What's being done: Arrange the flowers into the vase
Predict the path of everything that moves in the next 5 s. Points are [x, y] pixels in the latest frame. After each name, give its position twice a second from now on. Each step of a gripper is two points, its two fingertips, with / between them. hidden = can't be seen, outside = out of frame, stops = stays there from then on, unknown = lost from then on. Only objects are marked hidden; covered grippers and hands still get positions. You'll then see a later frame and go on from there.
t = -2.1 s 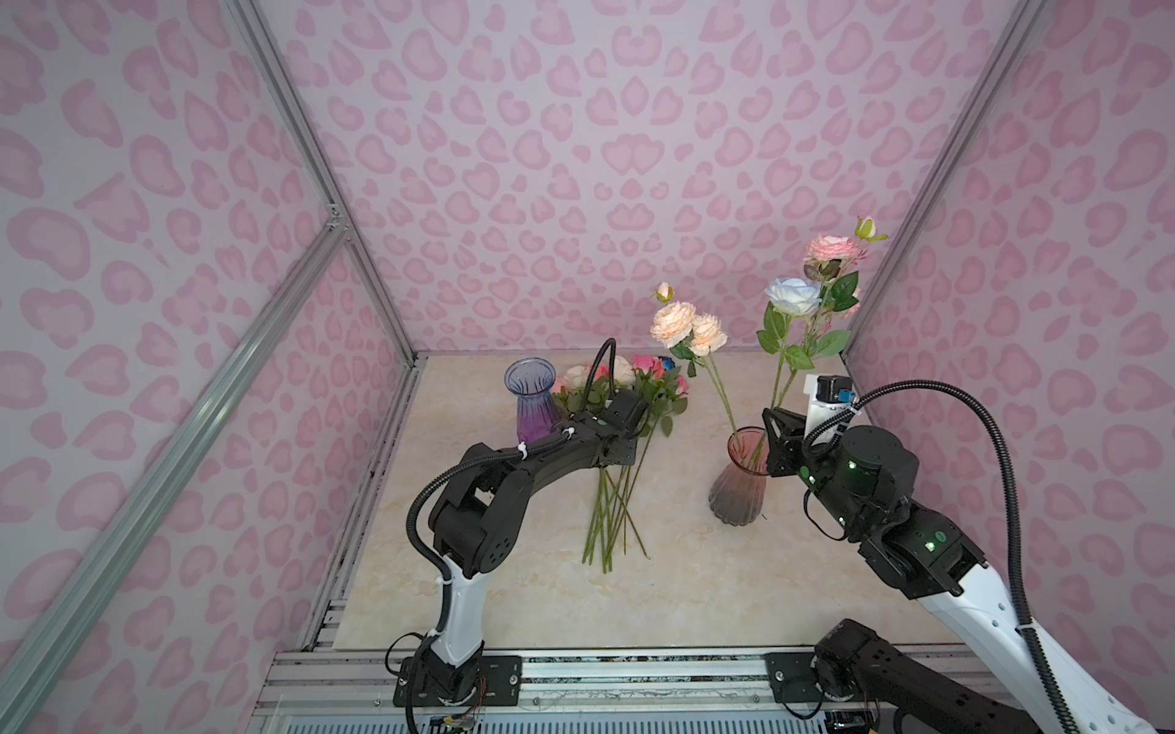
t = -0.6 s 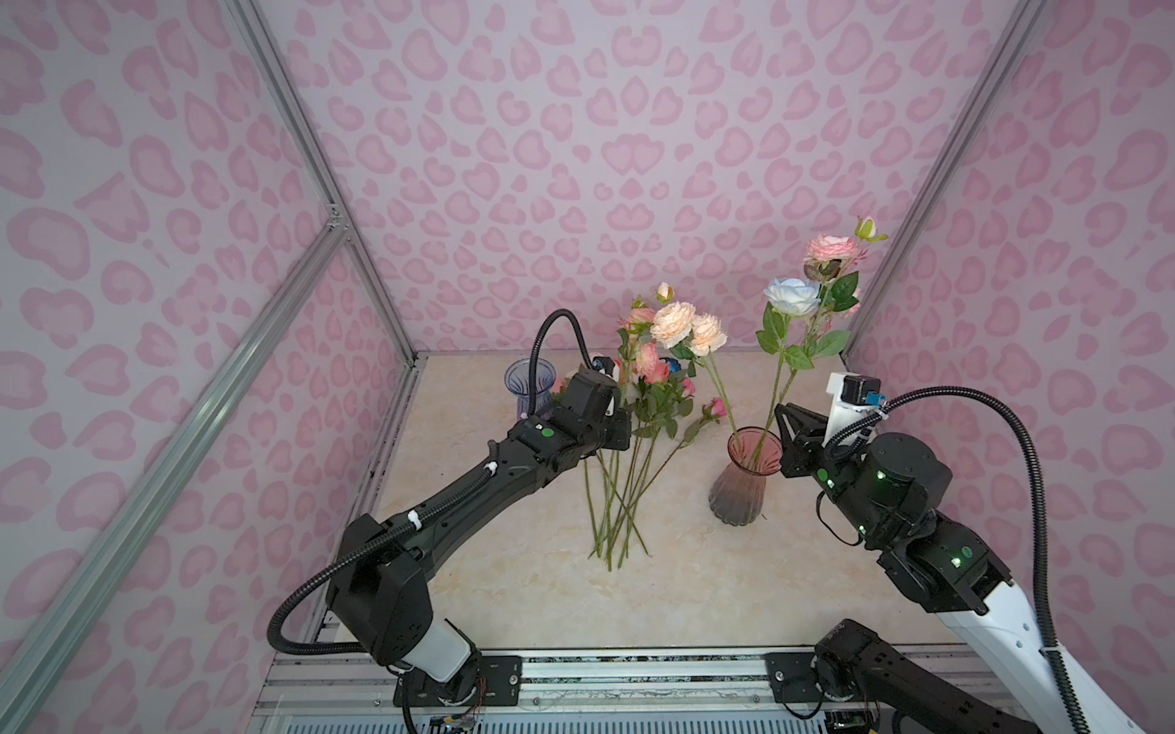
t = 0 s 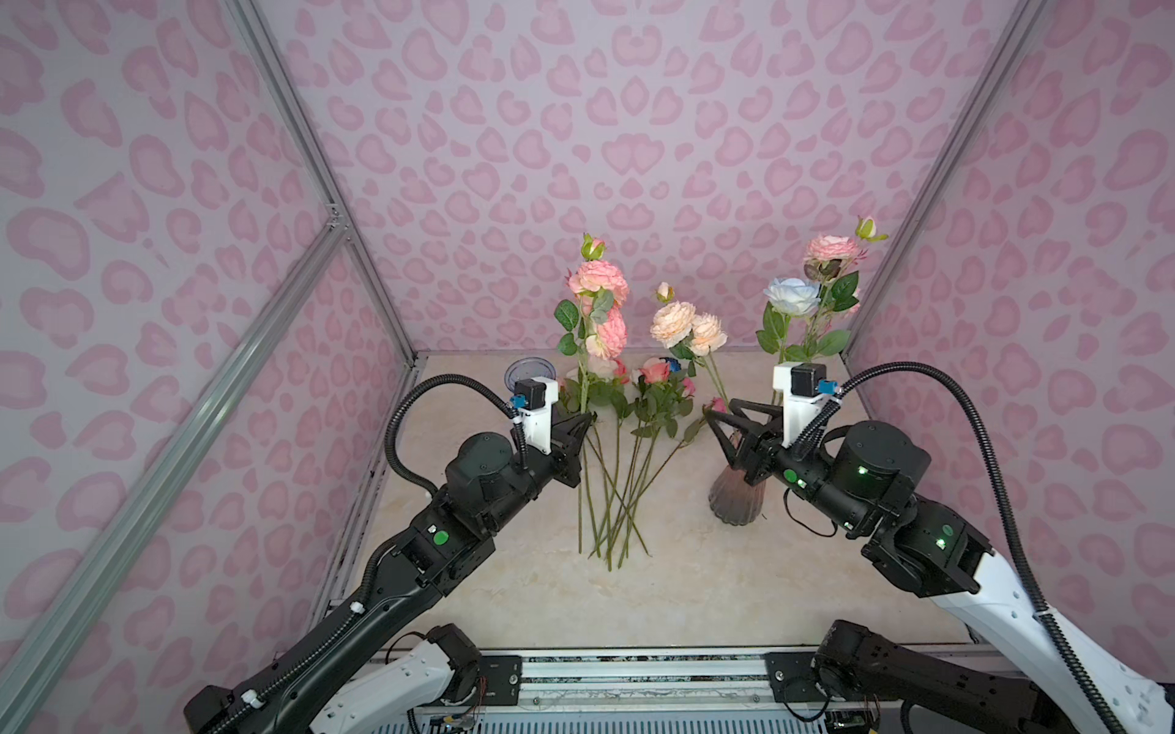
coral peony stem: [591, 349] [626, 350] [661, 352] [750, 313] [812, 295] [822, 303] [777, 352] [760, 358] [743, 364] [732, 367] [732, 367]
robot's left gripper: [589, 415]/[592, 416] [637, 424]/[639, 426] [638, 420]/[642, 424] [595, 427]/[624, 447] [577, 433]/[608, 450] [578, 437]/[609, 453] [584, 440]/[614, 455] [590, 444]/[620, 459] [578, 439]/[609, 445] [592, 454]/[608, 454] [597, 474]/[607, 474]
robot's right gripper: [707, 413]/[728, 404] [629, 411]/[645, 401] [628, 400]/[630, 400] [684, 373]/[685, 372] [792, 342]/[794, 341] [803, 344]/[804, 343] [763, 384]/[764, 384] [759, 401]/[775, 399] [785, 395]/[801, 394] [783, 408]/[794, 408] [785, 410]/[796, 410]

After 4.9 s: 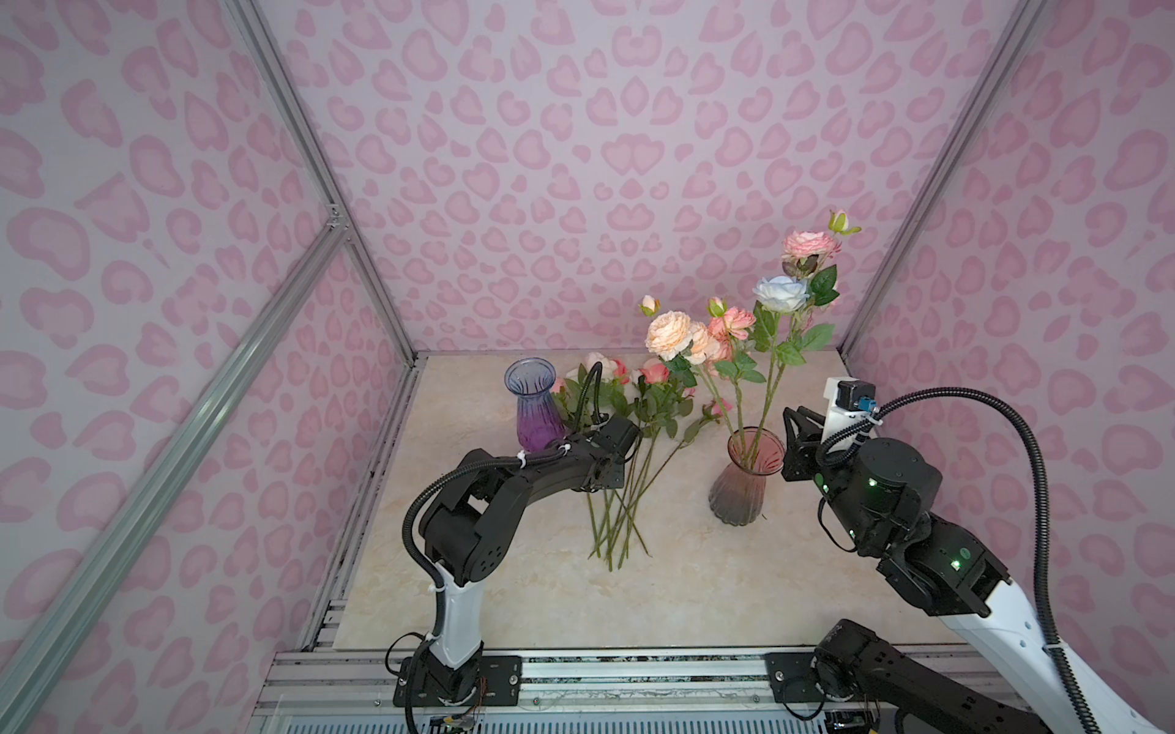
cream white rose: [597, 429] [597, 429] [588, 409] [597, 358] [612, 358] [628, 358] [637, 363] [636, 324] [627, 287] [584, 253] [615, 303]
pale blush rose: [613, 426] [613, 426] [612, 401] [599, 327] [620, 325] [641, 323] [651, 323] [633, 319] [621, 326] [633, 376] [633, 376]
peach rose spray: [694, 363] [694, 363] [694, 363] [694, 363] [701, 350] [709, 336] [696, 361] stops
robot's left gripper: [595, 472]/[607, 473] [603, 473]/[608, 474] [612, 444]/[614, 444] [603, 413]/[606, 413] [626, 440]/[629, 440] [635, 397]/[637, 397] [643, 400]/[645, 400] [646, 363]/[647, 363] [642, 342]/[644, 342] [596, 334]/[598, 335] [603, 404]/[606, 405]
robot's right gripper: [785, 410]/[797, 409] [785, 409]/[796, 408] [785, 405]/[797, 404] [776, 398]/[788, 398] [774, 401]/[786, 400] [782, 403]/[794, 402] [780, 405]/[791, 404] [785, 405]/[796, 404] [781, 403]/[793, 402] [772, 400]/[785, 399] [737, 401]/[762, 392]

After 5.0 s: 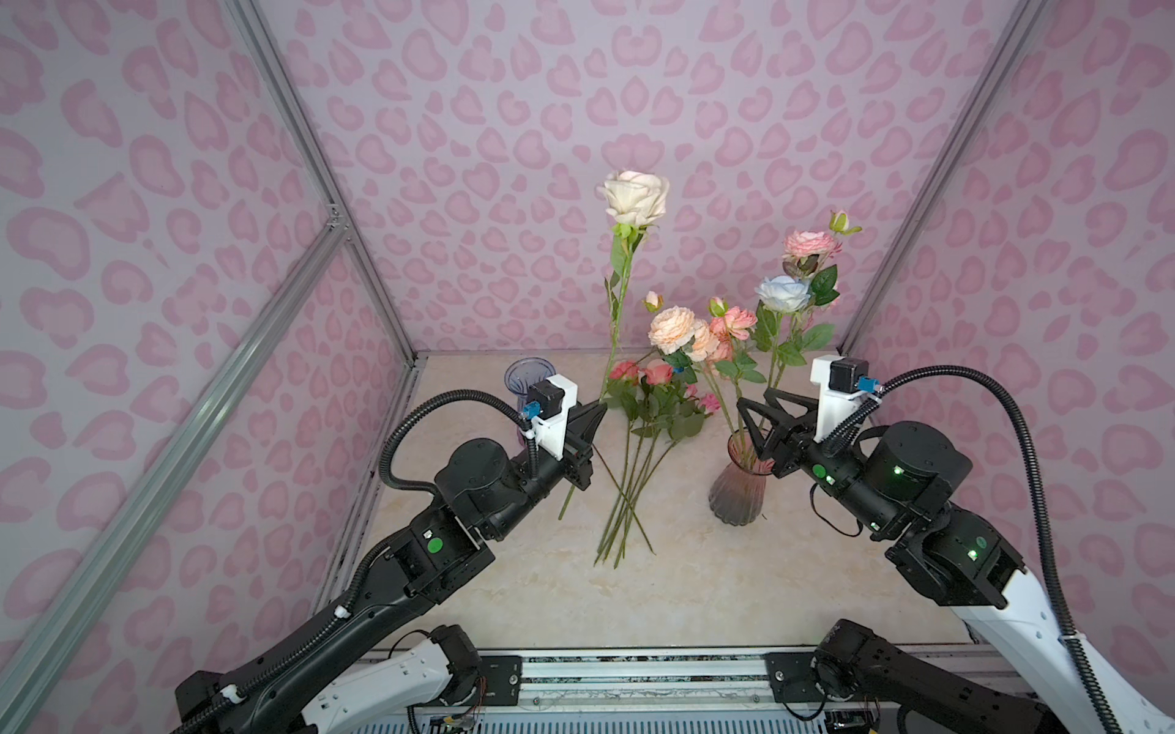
cream white rose: [615, 303] [647, 312] [664, 317] [712, 304] [805, 278] [818, 311] [783, 353] [767, 363] stops
robot's left gripper: [603, 404]/[606, 405] [636, 423]/[638, 425] [645, 425]/[648, 427] [634, 414]/[658, 436] [582, 423]/[615, 442] [574, 424]/[610, 436] [586, 444]/[617, 451] [630, 457]/[644, 462] [656, 465]/[666, 471] stops
robot's right gripper: [737, 401]/[762, 392] [661, 389]/[682, 372] [636, 388]/[642, 383] [646, 383]/[647, 382] [782, 350]/[784, 350] [790, 361]/[792, 361] [772, 389]/[794, 388] [790, 387]/[818, 387] [796, 394]/[824, 394] [802, 398]/[830, 398] [806, 399]/[834, 399]

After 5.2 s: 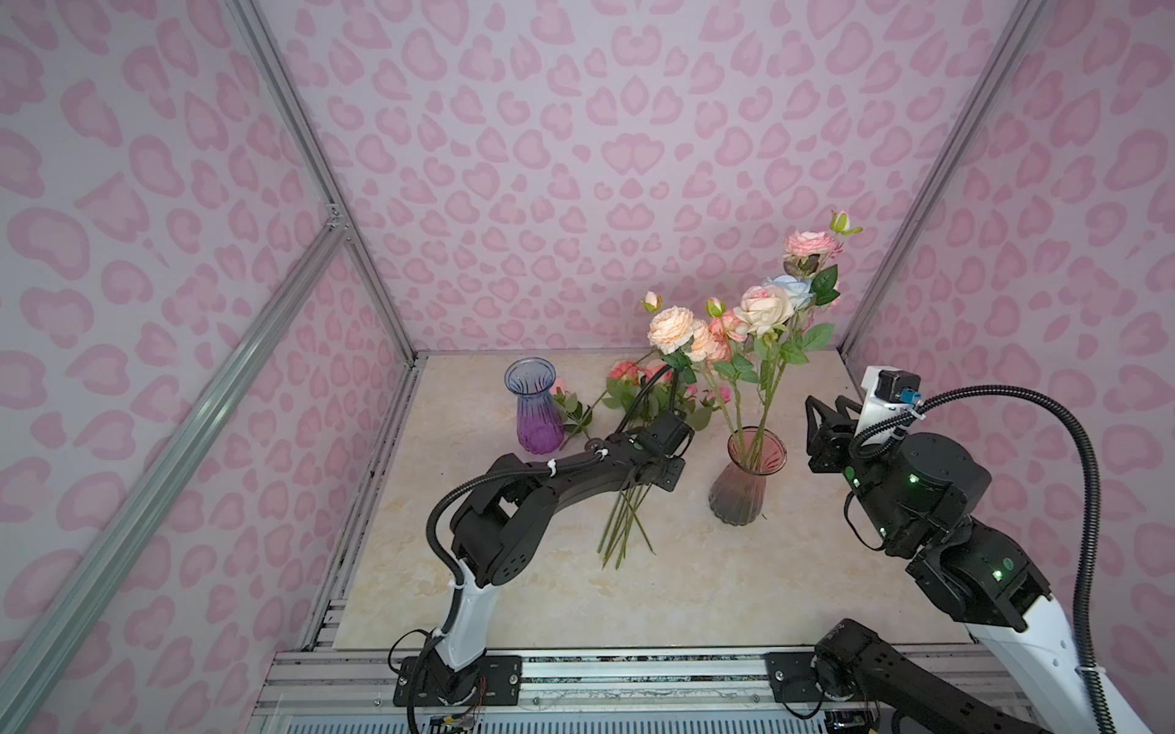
hot pink rose: [678, 442] [635, 404] [572, 388] [586, 362] [617, 346] [635, 334] [762, 297] [808, 296] [849, 288] [809, 311] [763, 367]
robot's left gripper: [664, 464]/[666, 465] [633, 429]/[635, 429] [564, 424]/[566, 424] [575, 416]/[578, 417] [604, 413]/[606, 415] [596, 409]/[623, 428] [545, 442]/[581, 457] [548, 447]/[583, 459] [549, 449]/[584, 460] [556, 446]/[591, 457] [559, 448]/[593, 460]
robot's right gripper: [807, 398]/[835, 399] [814, 394]/[840, 394] [783, 394]/[811, 391] [638, 422]/[662, 404] [589, 405]/[604, 394] [595, 391]/[596, 390] [720, 353]/[721, 353] [805, 337]/[807, 337] [801, 340]/[803, 340] [777, 348]/[778, 348] [750, 377]/[775, 375]

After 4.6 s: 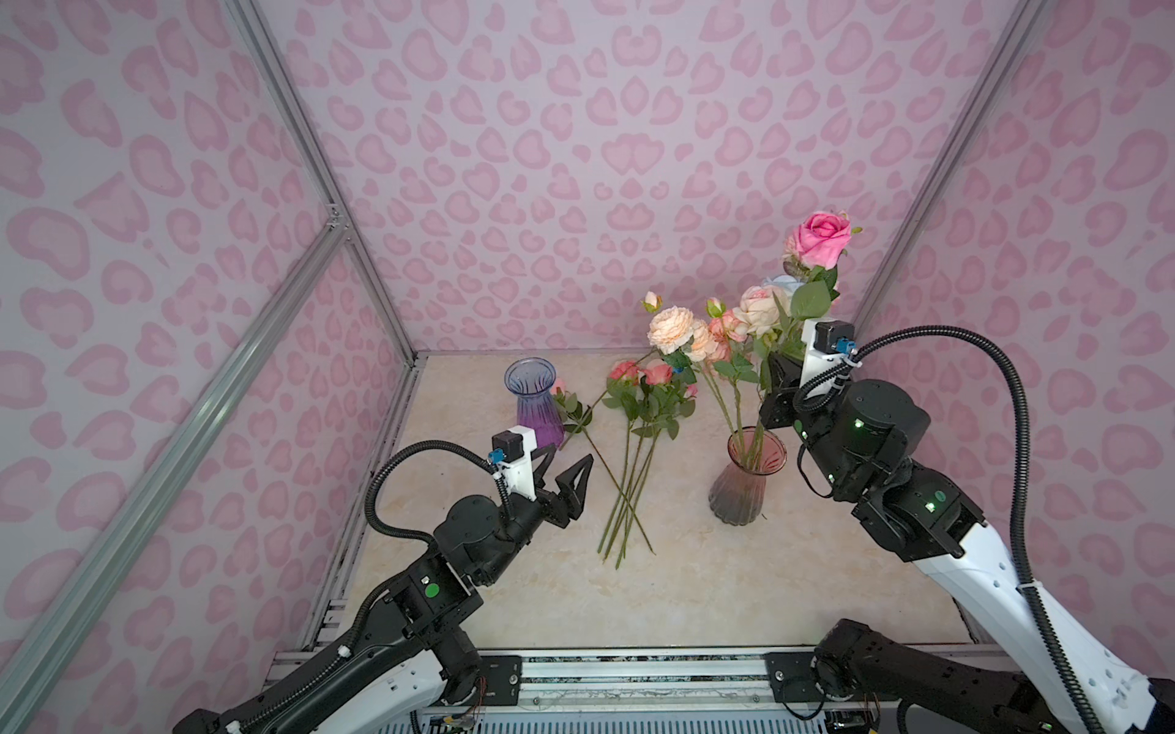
coral peony stem: [729, 369] [729, 369] [729, 369] [729, 369] [729, 369] [727, 370] [725, 370] [722, 353] [716, 319] [717, 306] [721, 300]
cream white rose: [764, 361] [756, 360] [756, 360] [756, 360] [756, 360] [754, 360] [750, 357] [745, 341] [735, 309] [736, 298] [739, 294]
hot pink rose: [797, 317] [755, 380] [755, 380] [755, 380] [755, 380] [755, 380] [756, 378] [751, 360] [742, 325] [735, 311] [724, 304]
smoky red glass vase: [744, 477] [744, 477] [744, 477] [744, 477] [744, 477] [746, 476] [748, 473] [744, 453] [741, 410] [738, 397] [740, 395]
peach rose spray: [696, 361] [696, 361] [696, 361] [696, 361] [696, 361] [695, 365] [693, 369] [690, 354] [684, 320] [689, 302] [690, 290]
light blue rose: [777, 354] [777, 354] [777, 354] [777, 354] [777, 354] [774, 353] [771, 349] [770, 333] [762, 297] [761, 285] [765, 283]
tall light pink flower with bud: [802, 312] [802, 312] [802, 312] [802, 312] [802, 312] [797, 310] [792, 305] [793, 289] [784, 256] [783, 246] [790, 246]
robot's left gripper: [556, 446]/[591, 457] [560, 449]/[594, 460] [560, 447]/[595, 459] [559, 461]/[592, 471] [554, 476]/[586, 486] [547, 478]/[580, 487] [543, 478]/[576, 487] [543, 475]/[576, 484] [544, 473]/[578, 481] [546, 467]/[580, 476] [546, 459]/[581, 468]
robot's right gripper: [770, 355]/[774, 355] [751, 379]/[779, 376] [782, 388]/[816, 387] [806, 417]/[838, 428] [772, 453]/[793, 465] [769, 452]/[780, 459] [770, 456]/[772, 457] [763, 435]/[766, 437] [759, 389]/[762, 391] [757, 378]/[760, 380] [758, 375]/[768, 382]

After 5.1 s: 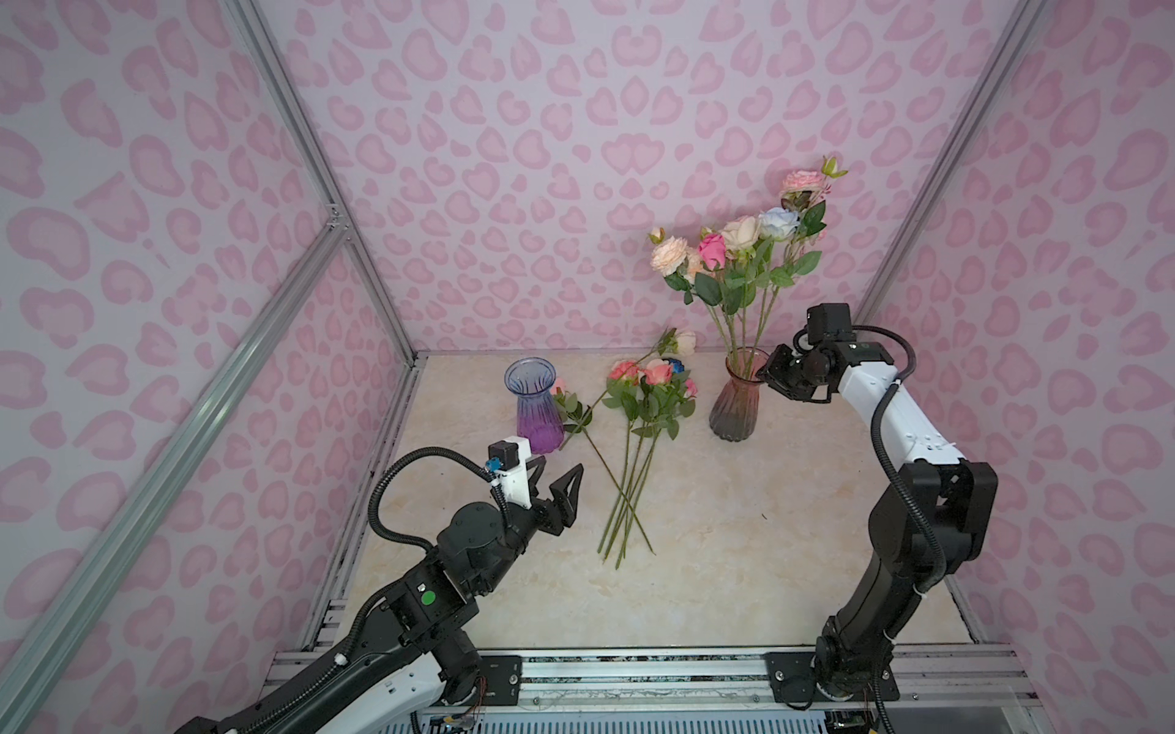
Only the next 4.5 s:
purple glass vase: [534, 406] [534, 406] [534, 406] [533, 404] [530, 402] [525, 398] [530, 426] [534, 455] [535, 465] [534, 464]
robot's left gripper: [546, 458]/[581, 467] [506, 420]/[549, 415] [486, 372]/[514, 359] [499, 383]/[524, 375] [507, 383]/[519, 380] [512, 388]/[517, 386] [511, 434]/[516, 432] [515, 462]/[520, 460] [517, 454]/[527, 451] [505, 444]/[529, 437]
robot's right gripper: [757, 374]/[769, 383] [772, 360]/[790, 373] [791, 364]/[816, 376] [772, 387]/[798, 396] [772, 390]/[799, 397] [772, 390]/[799, 397] [759, 391]/[786, 397] [674, 421]/[701, 418] [646, 426]/[669, 424] [649, 426]/[671, 424]

